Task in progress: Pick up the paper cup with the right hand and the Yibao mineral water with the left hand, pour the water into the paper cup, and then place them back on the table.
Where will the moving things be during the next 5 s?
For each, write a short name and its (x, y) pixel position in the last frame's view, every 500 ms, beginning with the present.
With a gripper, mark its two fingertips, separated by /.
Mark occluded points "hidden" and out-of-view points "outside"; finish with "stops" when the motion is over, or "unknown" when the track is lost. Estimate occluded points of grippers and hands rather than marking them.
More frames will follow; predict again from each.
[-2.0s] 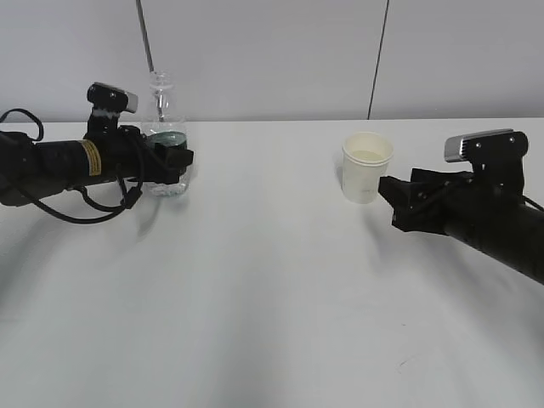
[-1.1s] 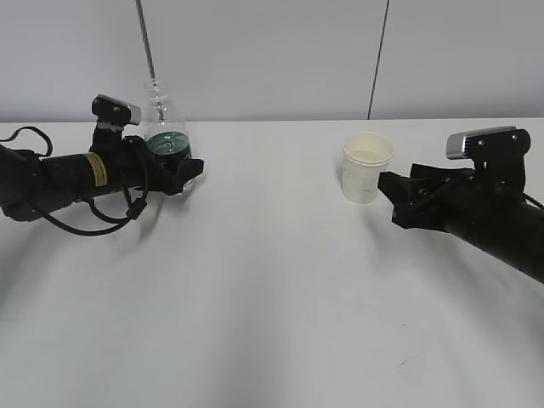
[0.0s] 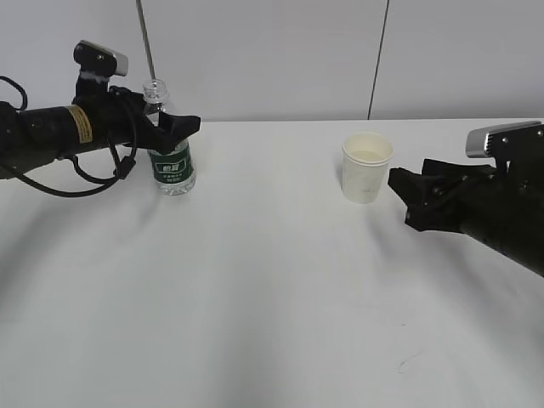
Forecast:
robot's left gripper: (168, 105)/(194, 119) (152, 67)/(181, 81) (124, 45)/(158, 54) (74, 32)/(110, 29) (73, 32)/(109, 29) (67, 19)/(103, 15) (74, 24)/(109, 21) (80, 26)/(115, 24) (81, 20)/(115, 19) stops
robot's right gripper: (394, 176)/(423, 169) (403, 157)/(434, 149) (412, 147)/(445, 138) (420, 156)/(453, 148) (455, 165)/(492, 159) outside outside outside outside outside outside

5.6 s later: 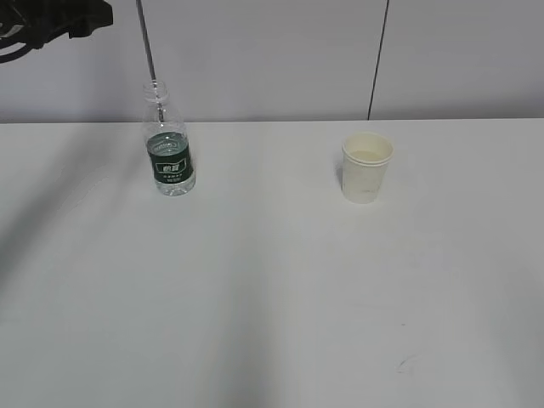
robot's left gripper: (67, 14)/(103, 13) (27, 7)/(67, 2) (30, 29)/(70, 25) (33, 27)/(72, 21) outside outside outside outside outside outside outside

